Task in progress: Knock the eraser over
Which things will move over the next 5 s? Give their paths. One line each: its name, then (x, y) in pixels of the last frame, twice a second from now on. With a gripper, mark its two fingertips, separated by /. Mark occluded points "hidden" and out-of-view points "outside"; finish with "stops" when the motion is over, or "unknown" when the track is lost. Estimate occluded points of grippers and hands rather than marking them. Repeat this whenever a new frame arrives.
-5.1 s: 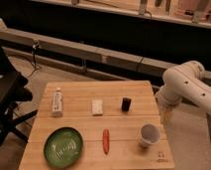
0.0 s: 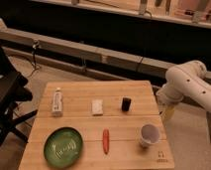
robot's right gripper: (165, 120)/(159, 97) (165, 120)/(159, 97) (165, 120)/(159, 97) (165, 120)/(159, 97) (165, 119)/(159, 97) (165, 119)/(159, 97) (165, 119)/(159, 96) (164, 118)/(159, 98) (150, 110)/(149, 103) (140, 107)/(140, 105) (139, 108)/(138, 107)

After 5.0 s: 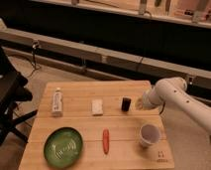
robot's right gripper: (139, 108)/(138, 107) (138, 105)/(137, 104) (137, 107)/(136, 106) (136, 105)/(136, 103) (135, 107)/(135, 105) (135, 105)/(134, 104) (134, 105)/(134, 104) (133, 106)/(133, 105) (133, 104)/(132, 103) (132, 105)/(131, 104) (130, 105)/(130, 104)

